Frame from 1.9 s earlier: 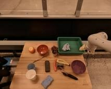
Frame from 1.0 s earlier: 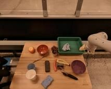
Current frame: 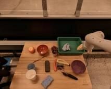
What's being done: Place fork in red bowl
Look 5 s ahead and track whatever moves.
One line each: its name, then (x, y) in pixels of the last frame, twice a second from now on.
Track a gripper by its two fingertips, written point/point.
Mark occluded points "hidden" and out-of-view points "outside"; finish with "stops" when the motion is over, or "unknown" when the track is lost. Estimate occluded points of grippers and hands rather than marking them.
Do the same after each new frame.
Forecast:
robot's right gripper: (79, 49)/(91, 52) (68, 47)/(80, 49) (56, 48)/(67, 47) (56, 48)/(68, 47) (53, 51)/(63, 49) (45, 54)/(56, 51) (39, 57)/(50, 53) (39, 57)/(49, 53) (37, 60)/(47, 57) (36, 60)/(46, 57) (37, 58)/(47, 56)

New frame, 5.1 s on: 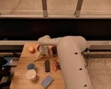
metal fork: (40, 59) (40, 59) (40, 59) (40, 59) (43, 59) (44, 58) (47, 55) (47, 50) (44, 46) (40, 45) (39, 45)
red bowl: (43, 50) (43, 50) (43, 49) (42, 48) (40, 47) stops
robot's right gripper: (38, 58)/(48, 56) (39, 59)/(49, 56) (40, 59)/(46, 57) (43, 58)/(43, 57) (43, 58)/(44, 57) (45, 57)/(45, 57) (48, 54)/(48, 53) (49, 49)/(50, 48) (43, 45)/(44, 45) (38, 43)/(38, 43) (37, 44)/(41, 43)

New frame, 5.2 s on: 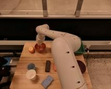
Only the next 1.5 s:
robot's right gripper: (37, 45)/(42, 44) (36, 46)/(45, 44) (37, 45)/(47, 43) (42, 43)/(52, 41)

